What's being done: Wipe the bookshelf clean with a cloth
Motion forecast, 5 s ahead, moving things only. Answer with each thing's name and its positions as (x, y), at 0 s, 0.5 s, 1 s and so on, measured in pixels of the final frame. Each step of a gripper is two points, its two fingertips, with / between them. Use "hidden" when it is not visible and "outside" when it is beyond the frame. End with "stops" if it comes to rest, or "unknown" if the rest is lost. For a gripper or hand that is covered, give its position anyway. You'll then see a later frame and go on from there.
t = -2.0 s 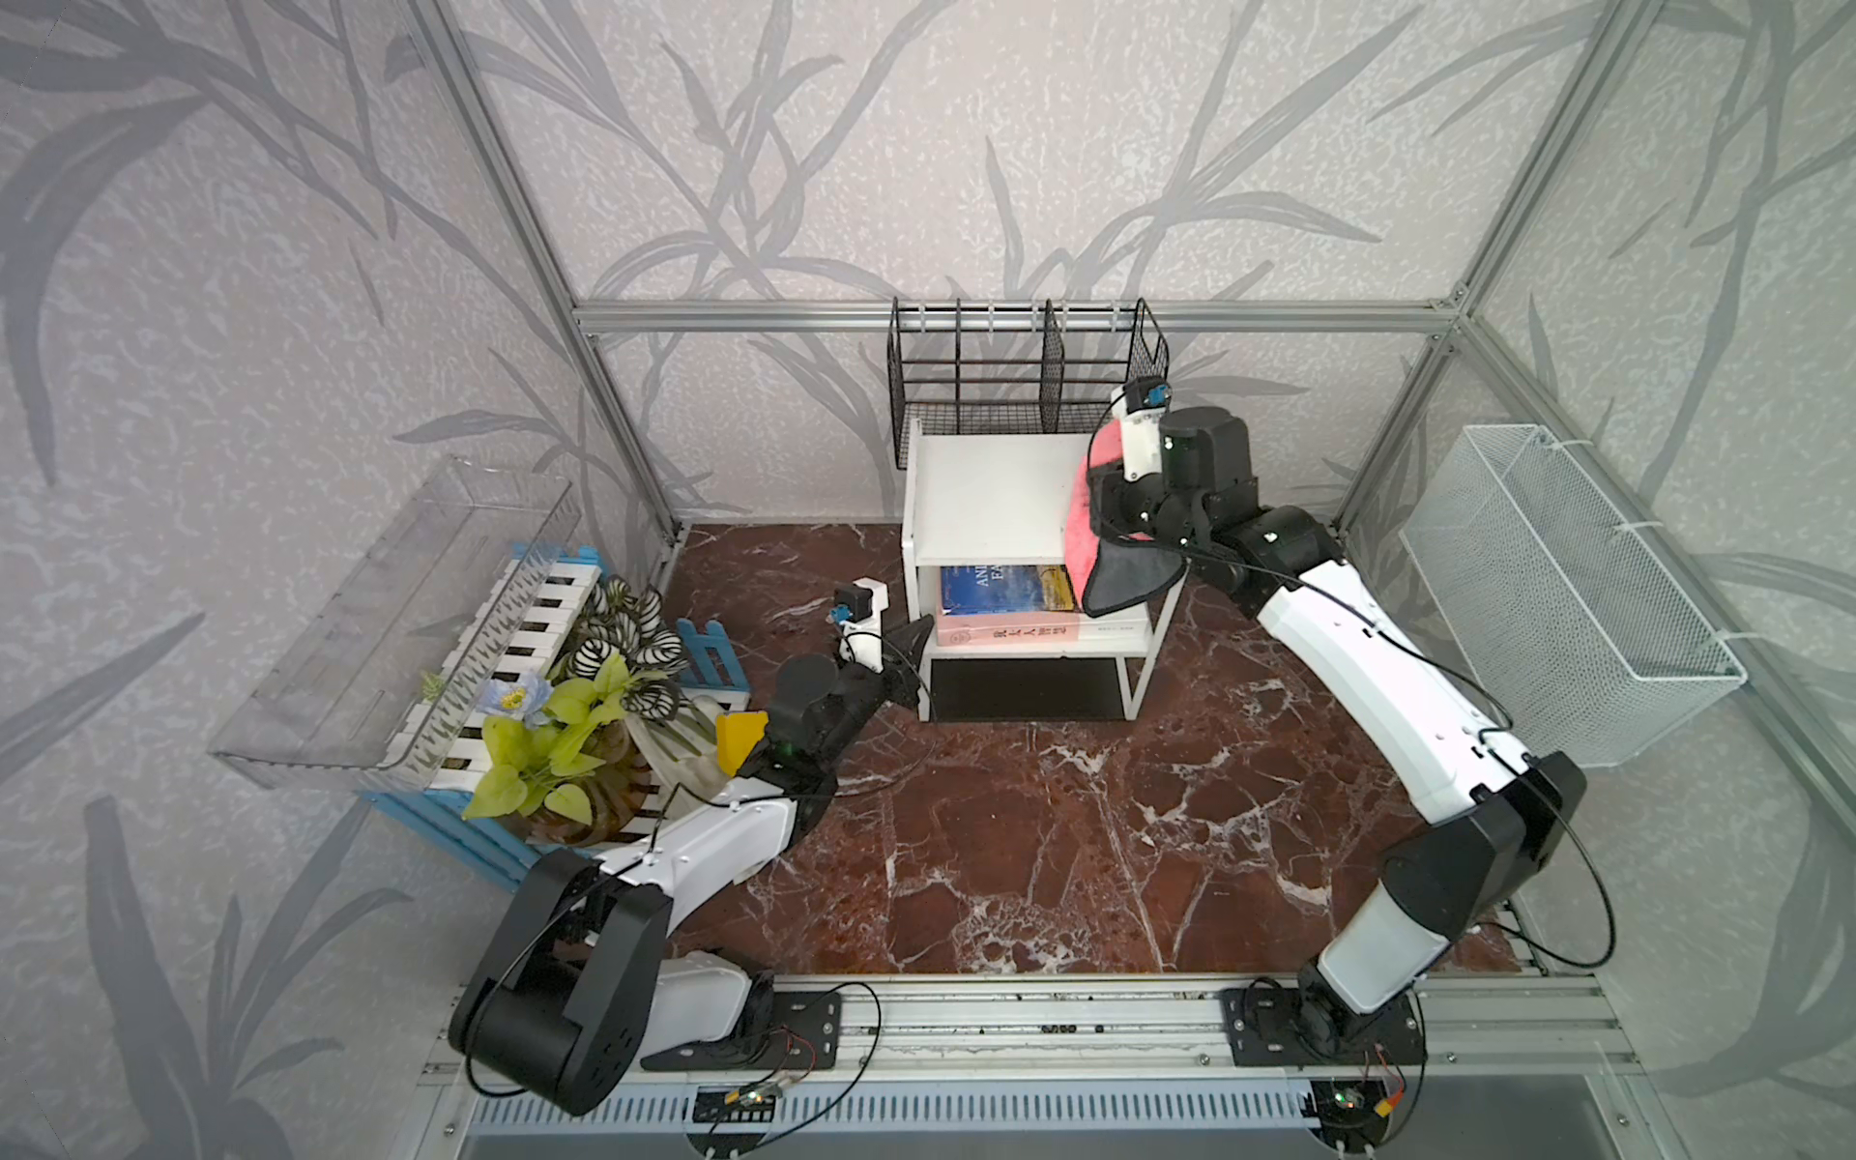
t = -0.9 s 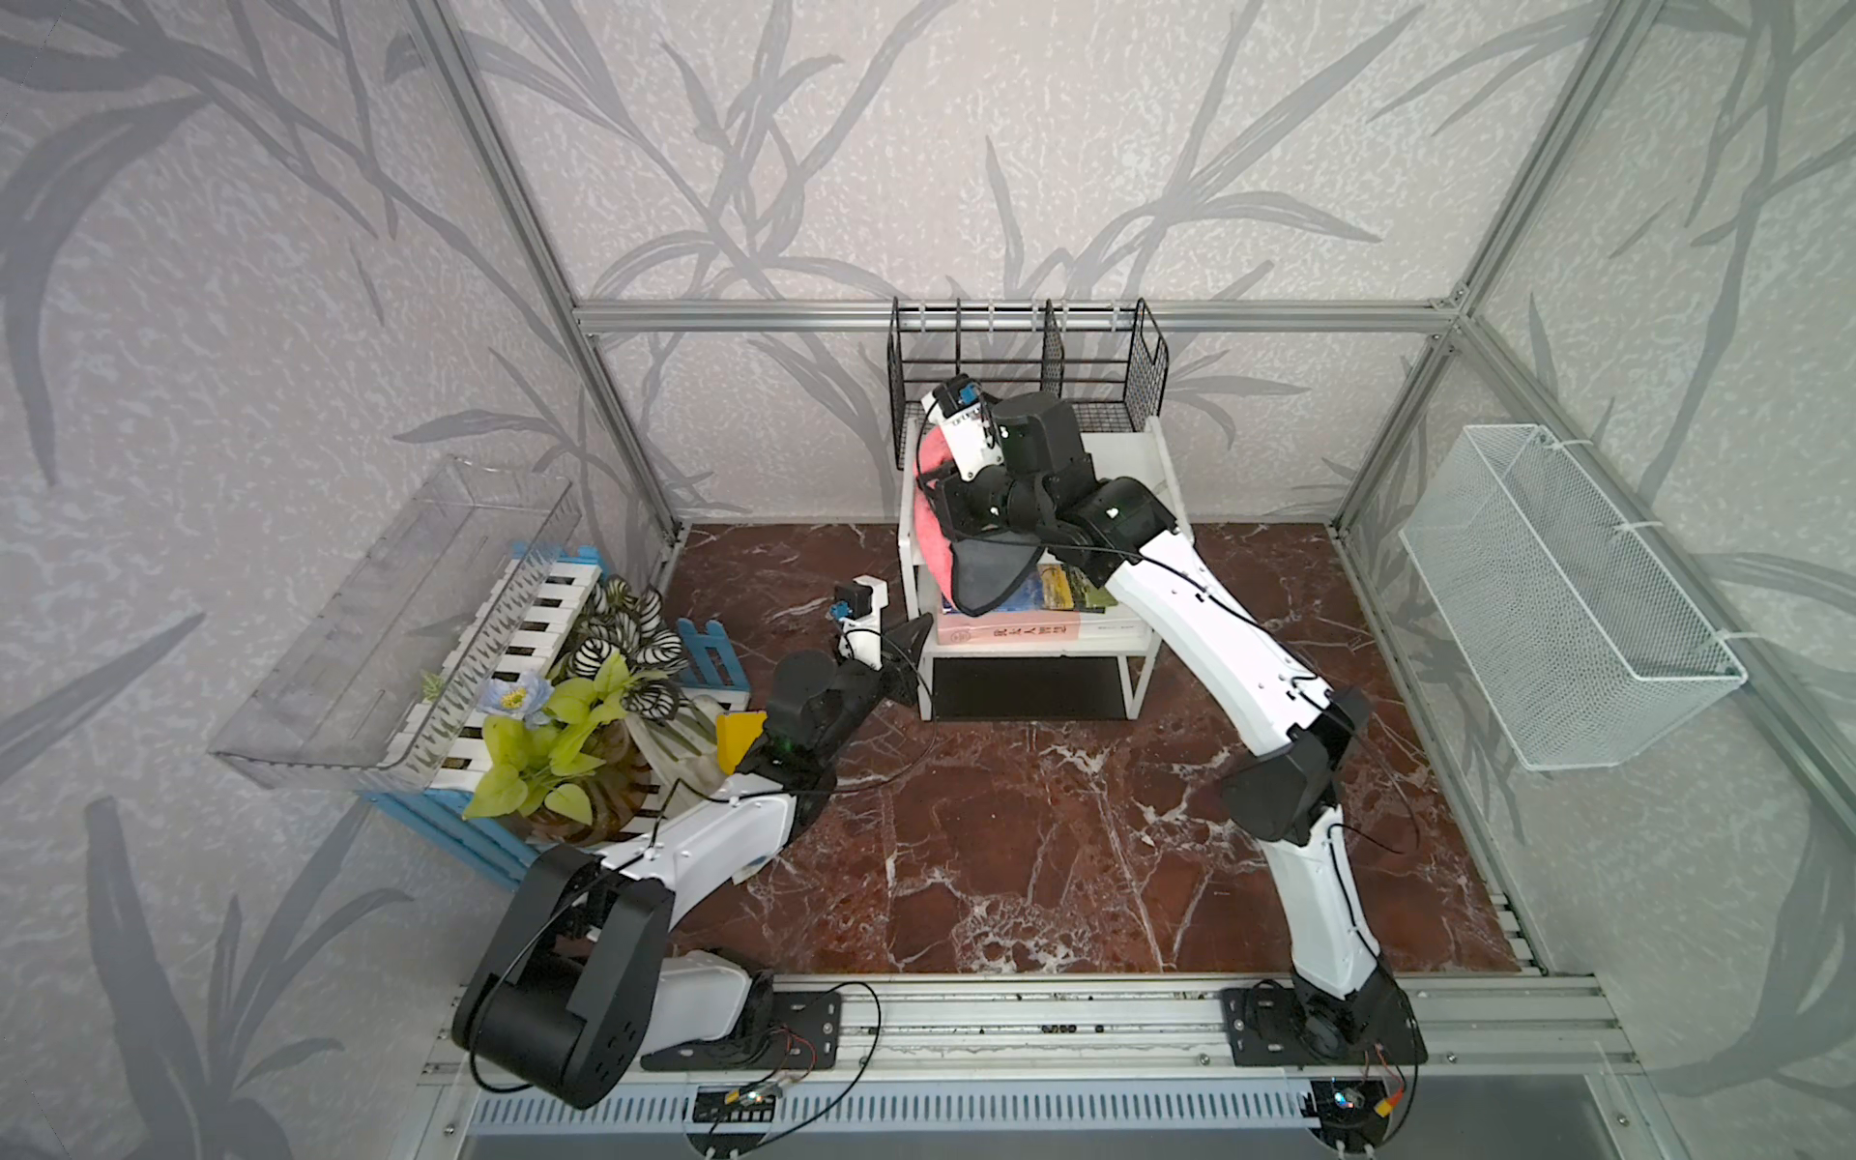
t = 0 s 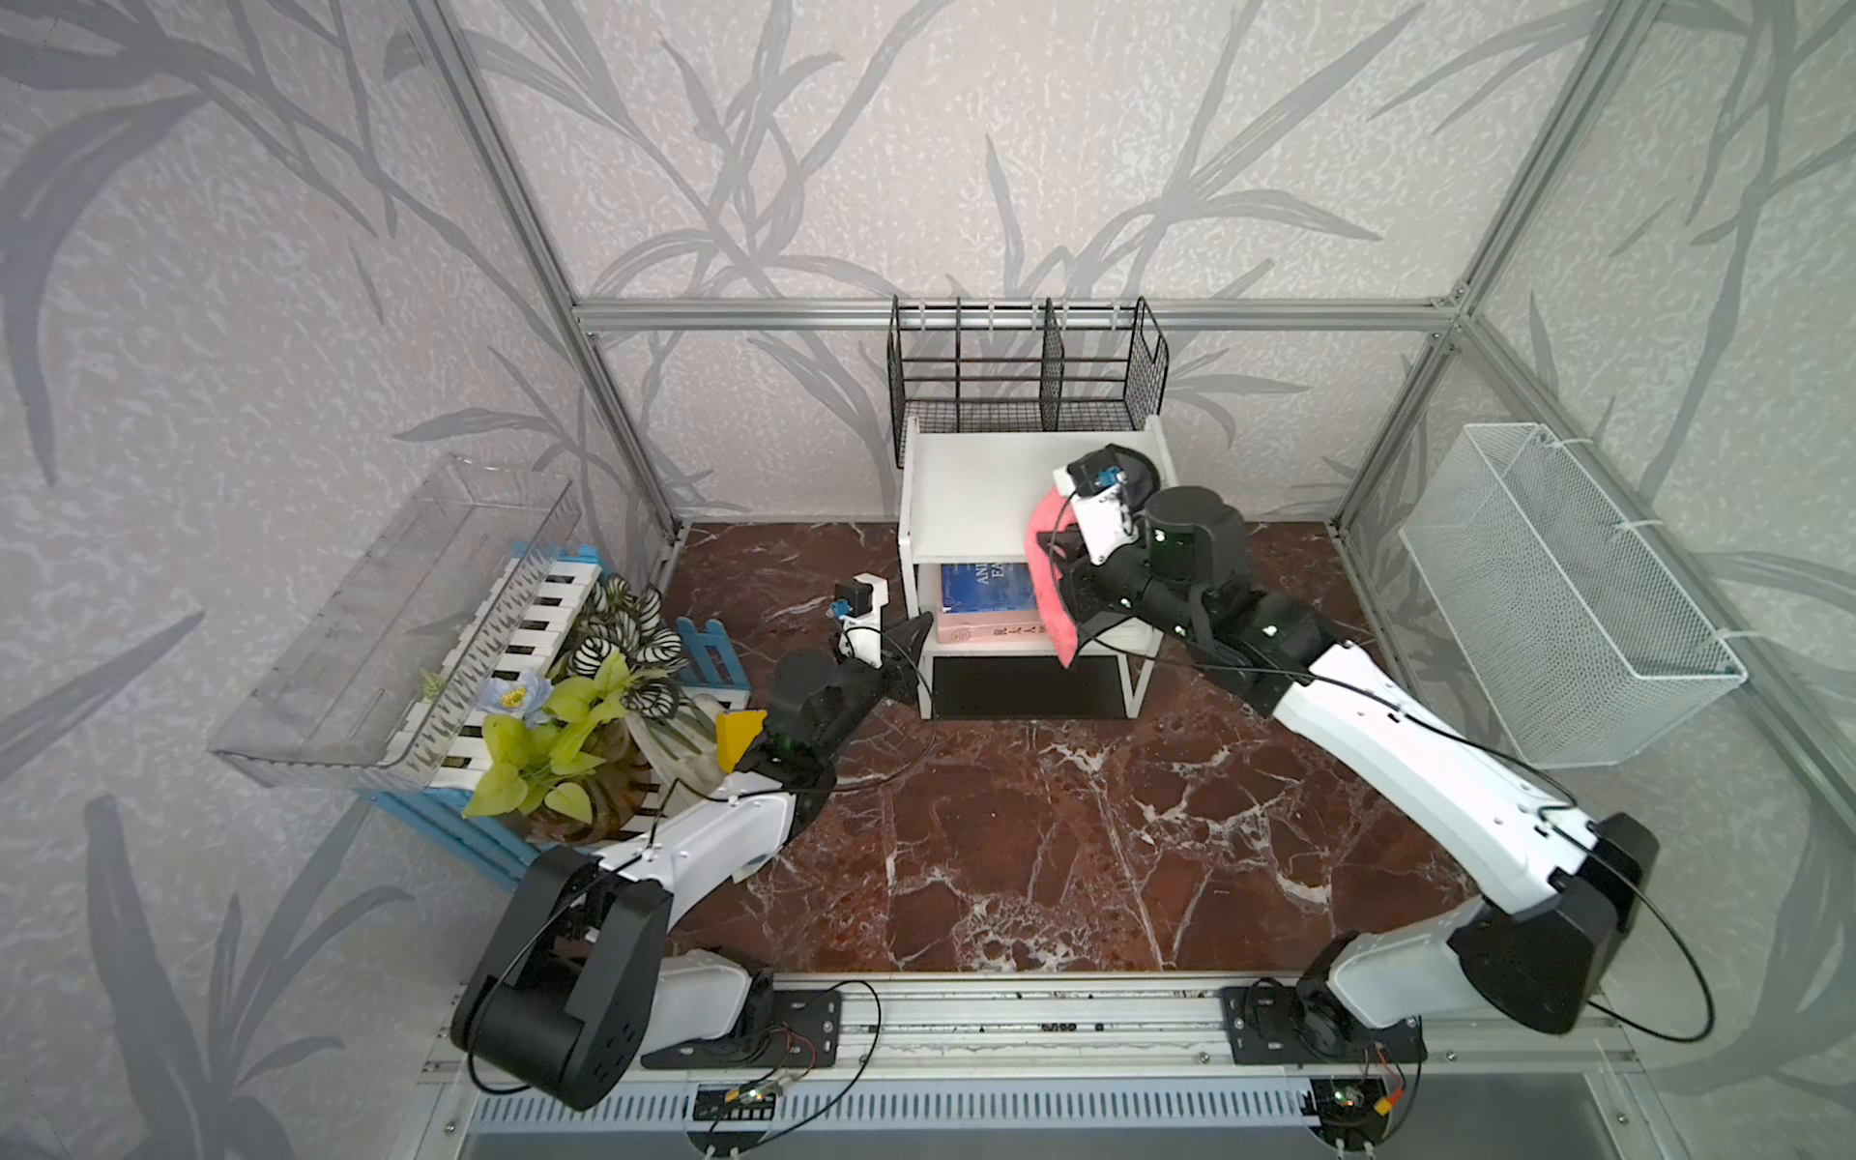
pink and grey cloth: (1067, 577) (919, 565) (914, 536) (917, 511) (927, 529) (931, 582) (925, 607) (940, 654) (945, 682) (958, 711) (951, 705)
robot's left gripper: (919, 615)/(928, 618) (919, 615)/(928, 618) (919, 615)/(928, 618) (919, 615)/(928, 618) (919, 615)/(928, 617) (896, 616)/(931, 620) (781, 646)/(832, 622) (773, 657)/(830, 622) stops
robot's right gripper: (1036, 540)/(1039, 538) (897, 515)/(899, 513) (895, 471)/(897, 469) (928, 421)/(931, 420) (913, 474)/(915, 473) (910, 544)/(912, 541) (887, 557)/(889, 554) (918, 651)/(920, 648) (922, 687)/(924, 685) (933, 731)/(934, 728) (943, 696)/(945, 693)

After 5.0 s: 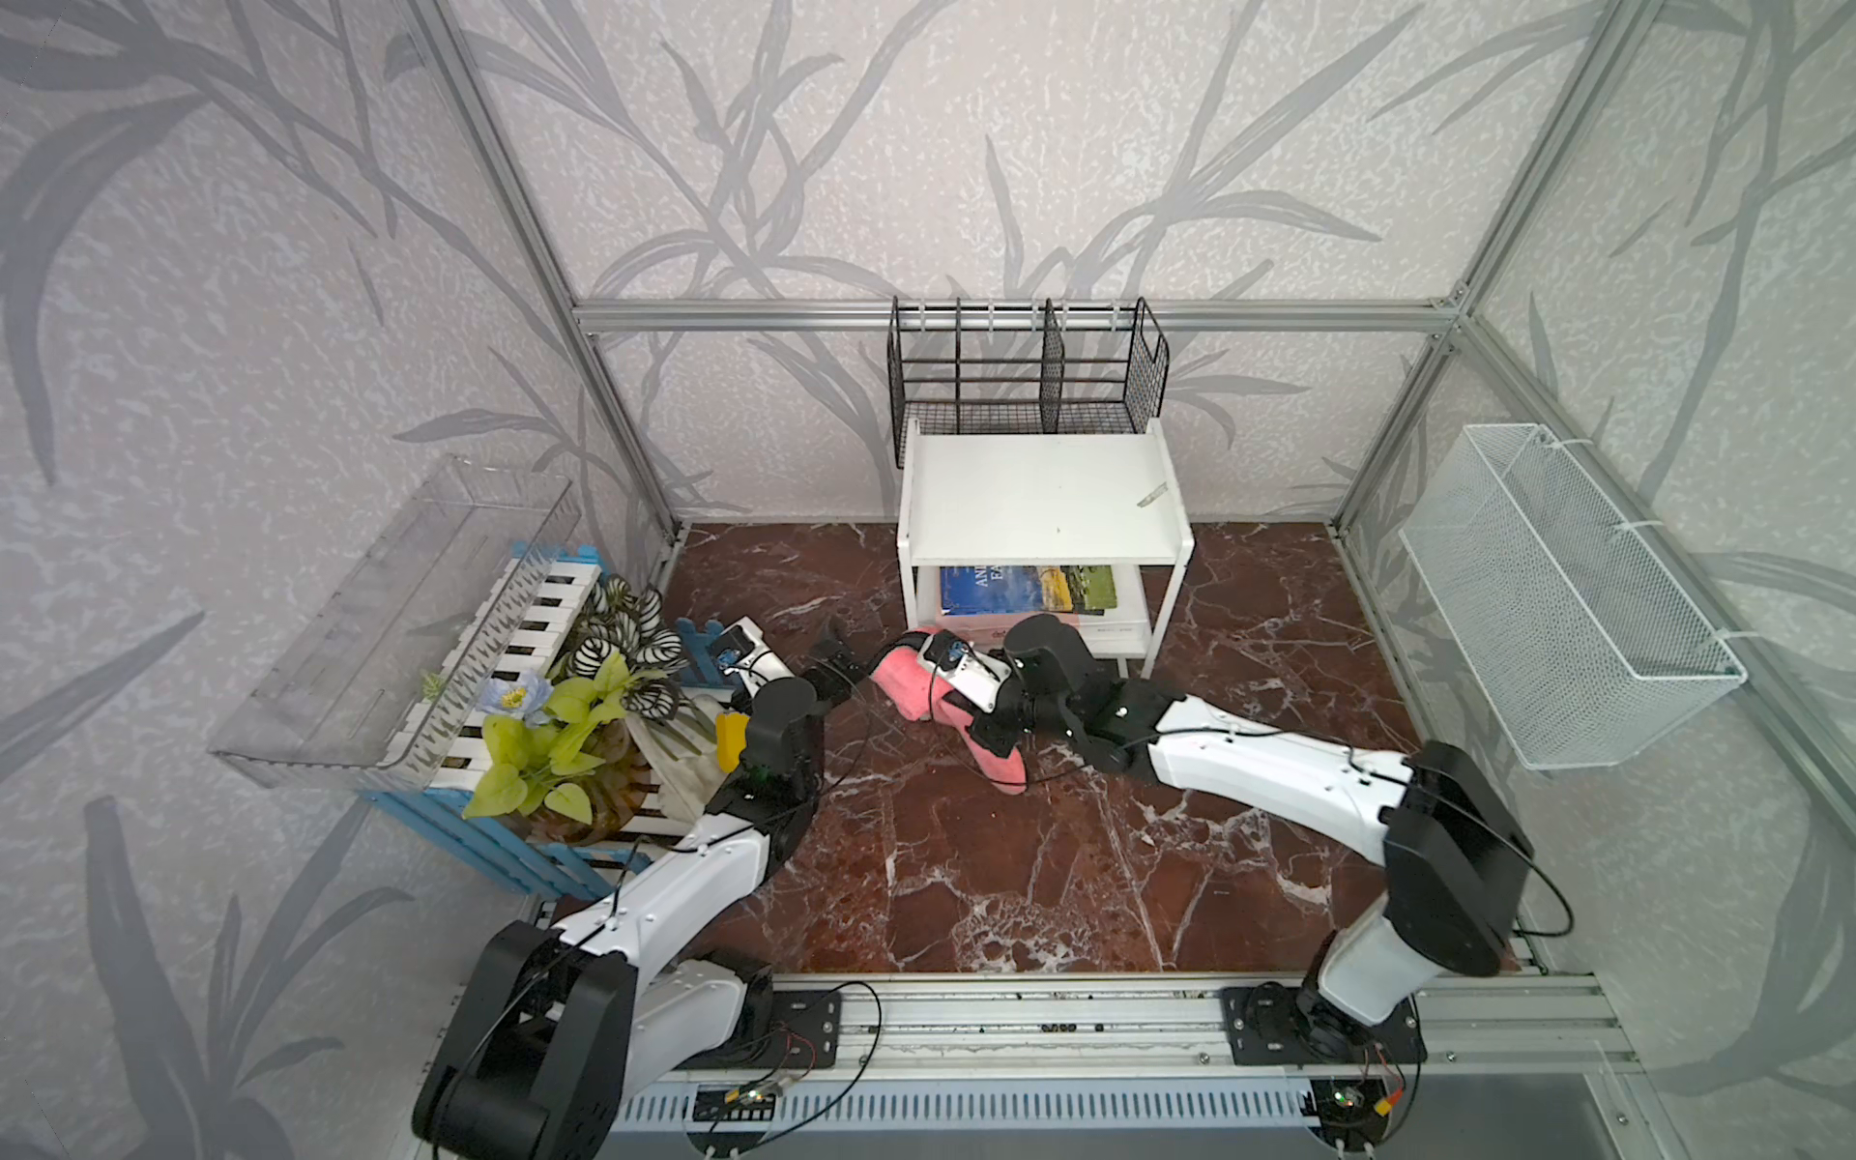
pink and grey cloth: (951, 705) (951, 638) (998, 615) (1107, 627) (1178, 664) (1241, 708) (1256, 728) stops
robot's left gripper: (772, 659)/(833, 623) (774, 658)/(835, 621) (773, 658)/(834, 621) (776, 656)/(837, 621) (786, 642)/(852, 617) (755, 657)/(819, 621) (737, 665)/(807, 633) (740, 664)/(814, 652) stops
robot's right gripper: (944, 695)/(945, 692) (960, 621)/(963, 618) (1034, 577)/(1037, 575) (1160, 592)/(1163, 591) (1145, 675)/(1147, 674) (1262, 698)/(1265, 699) (1272, 682)/(1310, 696) (1308, 668)/(1386, 701) (1296, 692)/(1372, 720) (1259, 674)/(1332, 691) (1232, 674)/(1302, 683)

